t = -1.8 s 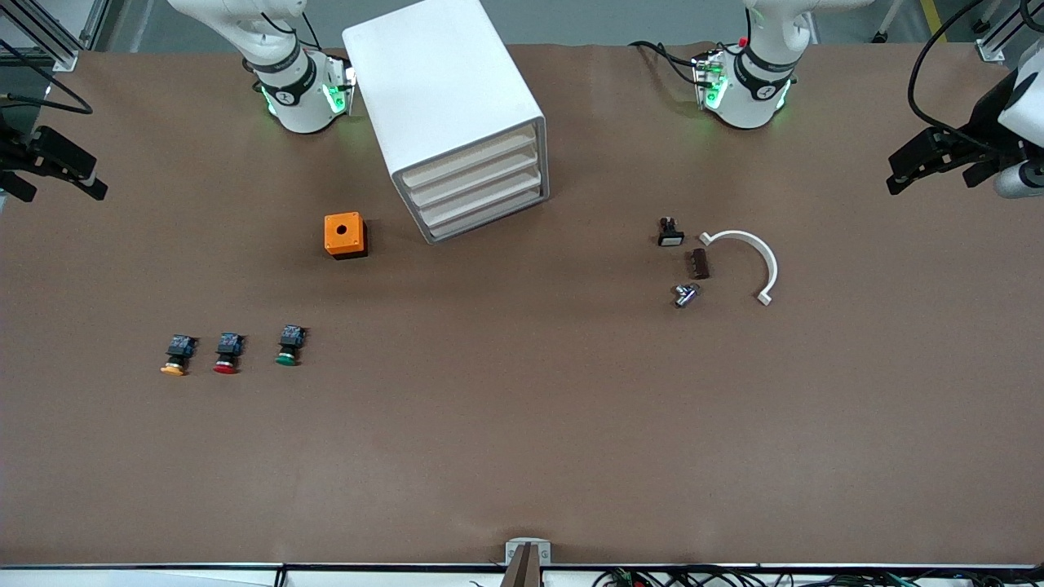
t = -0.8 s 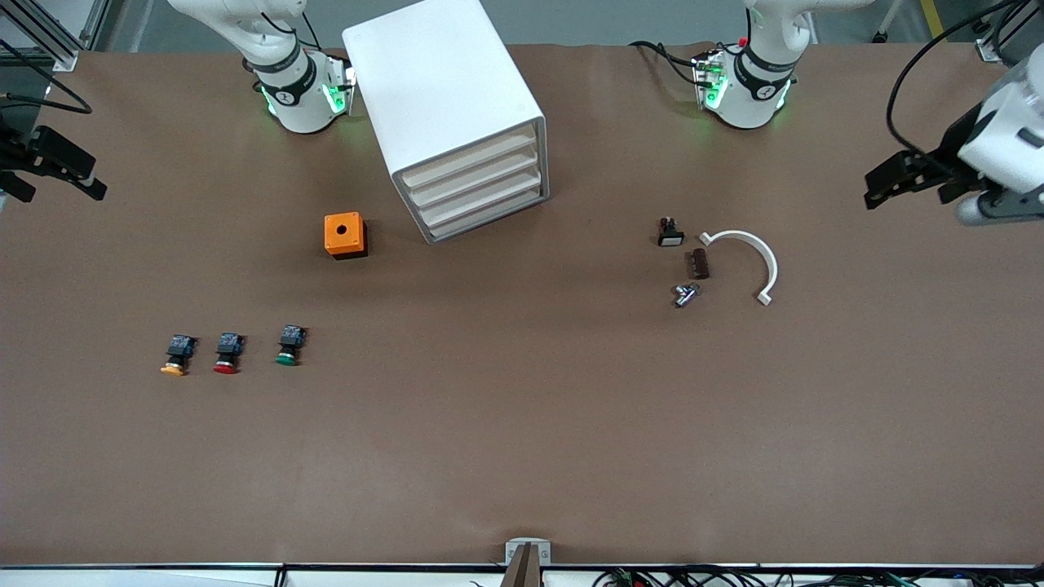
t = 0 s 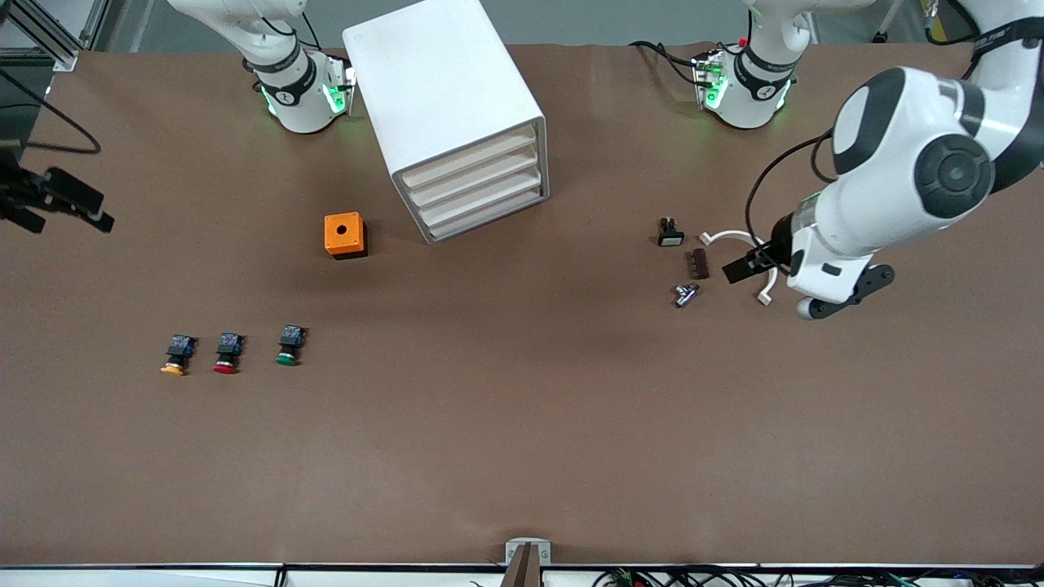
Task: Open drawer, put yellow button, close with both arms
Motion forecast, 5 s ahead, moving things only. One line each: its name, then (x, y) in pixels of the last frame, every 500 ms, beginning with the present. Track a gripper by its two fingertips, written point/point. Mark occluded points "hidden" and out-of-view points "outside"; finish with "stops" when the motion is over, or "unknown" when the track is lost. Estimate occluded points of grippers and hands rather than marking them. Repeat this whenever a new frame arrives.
yellow push button: (178, 354) (178, 354) (178, 354) (178, 354) (178, 354) (178, 354) (178, 354) (178, 354) (172, 355) (159, 357) (193, 337)
white drawer: (452, 108) (452, 108) (452, 108) (452, 108) (452, 108) (452, 108) (452, 108) (452, 108) (462, 130) (483, 177) (486, 196)
robot's left gripper: (728, 274)/(774, 249) (659, 277)/(692, 238) (611, 267)/(626, 219) (571, 248)/(574, 201) (544, 231)/(537, 187) (513, 203)/(503, 170) (489, 178)/(482, 155) (481, 163)/(477, 151) (483, 171)/(481, 165) (518, 227)/(516, 222) (537, 262)/(532, 242)
robot's right gripper: (46, 231)/(109, 230) (50, 280)/(112, 284) (76, 318)/(129, 324) (104, 336)/(151, 343) (122, 344)/(166, 349) (142, 343)/(184, 348) (155, 343)/(195, 347) (160, 344)/(200, 348) (174, 348)/(192, 349) (157, 348)/(175, 350) (197, 319)/(215, 326)

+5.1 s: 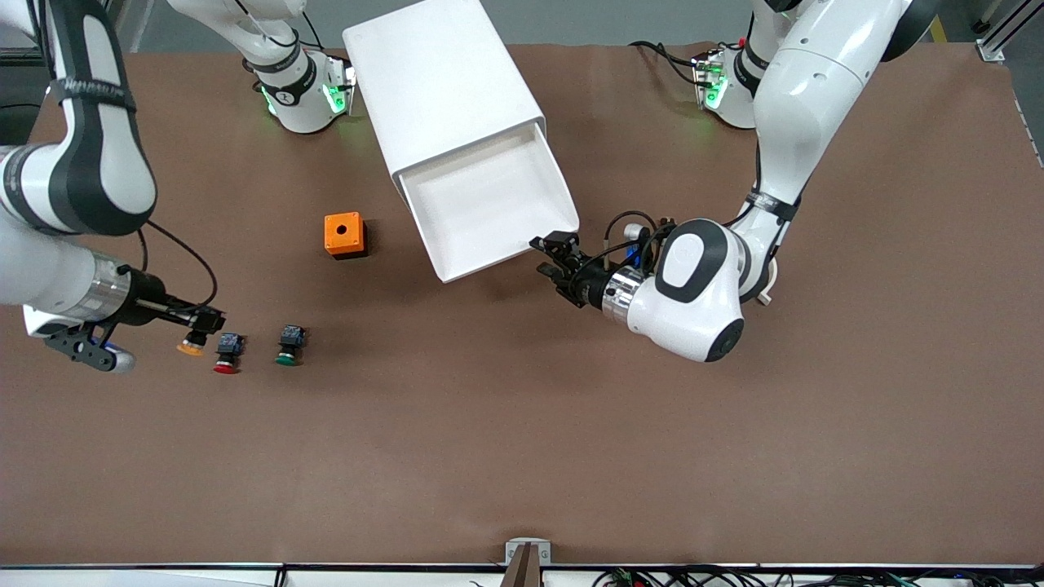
yellow push button: (197, 334) (296, 283) (402, 233) (448, 219) (491, 205) (512, 201) stops
robot's left gripper: (539, 266)/(532, 242) (570, 298)/(559, 256) (634, 334)/(621, 287) (680, 351)/(674, 298) (701, 360)/(714, 309) (707, 356)/(737, 314) (710, 346)/(747, 310) (706, 344)/(743, 308) (687, 338)/(725, 305) (625, 333)/(667, 306) (554, 306)/(600, 290)
robot's right gripper: (203, 314)/(221, 322) (301, 262)/(318, 276) (416, 213)/(430, 230) (468, 187)/(481, 204) (511, 193)/(523, 208) (521, 185)/(533, 200) (518, 186)/(530, 202) (501, 179)/(533, 212) (434, 197)/(479, 225) (271, 254)/(330, 269) (111, 250)/(176, 254)

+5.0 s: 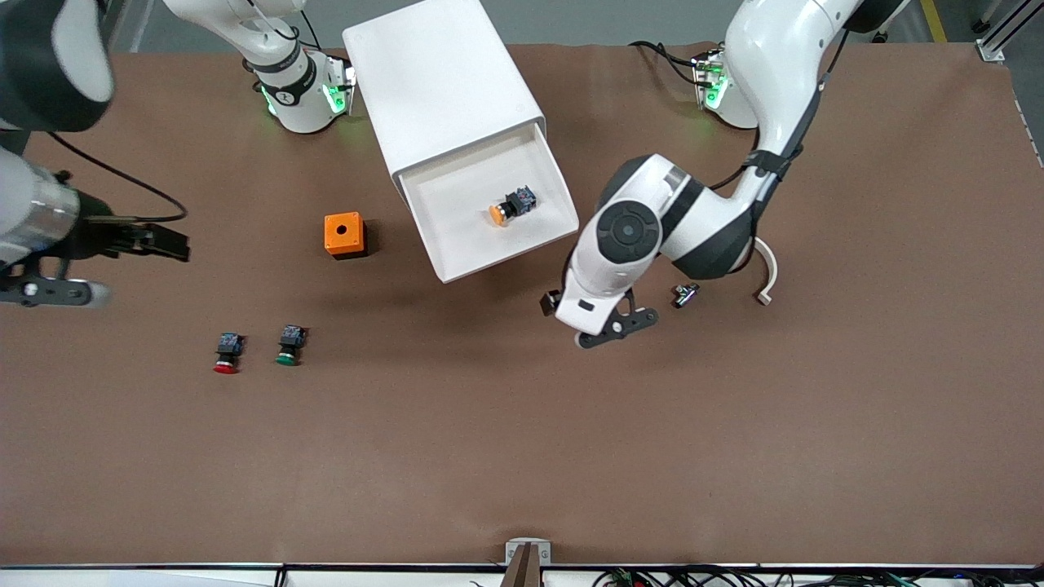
white drawer: (486, 197) (483, 188) (465, 142) (452, 108) stops
robot's left gripper: (556, 308)/(602, 291) (515, 270)/(561, 257) (486, 231)/(530, 216) (472, 196)/(514, 181) (470, 193)/(513, 178) (468, 180)/(510, 165) (473, 189)/(515, 173) (549, 278)/(590, 251) (649, 332)/(691, 300) (742, 336)/(790, 305) (779, 315)/(834, 287)
robot's right gripper: (117, 251)/(181, 254) (40, 248)/(108, 249) (7, 246)/(83, 248) (38, 226)/(104, 228) (33, 184)/(101, 186) (32, 185)/(100, 185) (25, 194)/(94, 193) (21, 190)/(91, 189) (21, 185)/(90, 184) stops

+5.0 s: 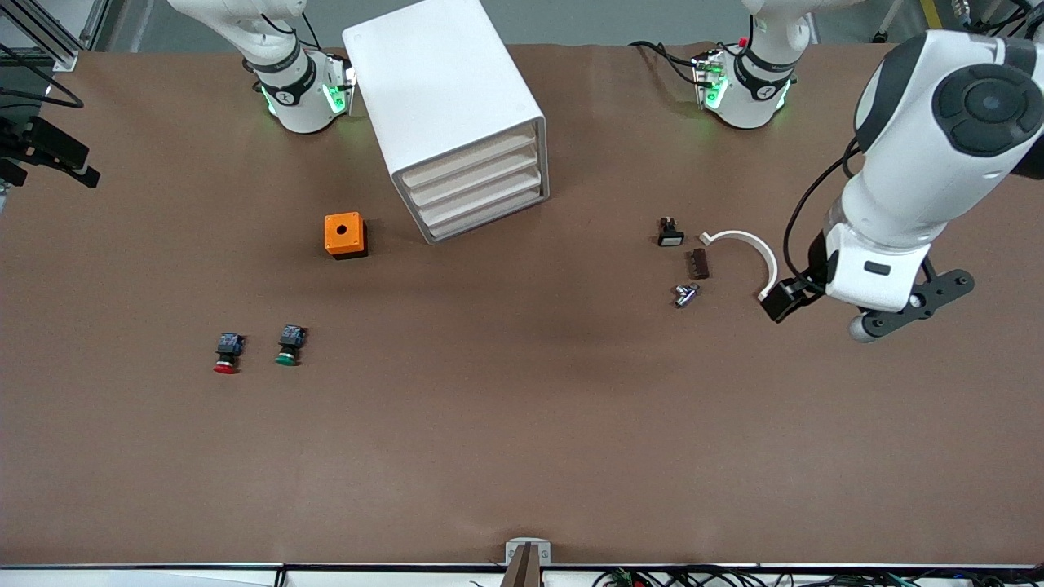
robot's left gripper: (777, 316)/(832, 288) (845, 266)/(909, 245) (892, 217)/(964, 210) (880, 201)/(952, 196) (873, 199)/(945, 195) (874, 200)/(945, 195) (881, 200)/(953, 196) stops

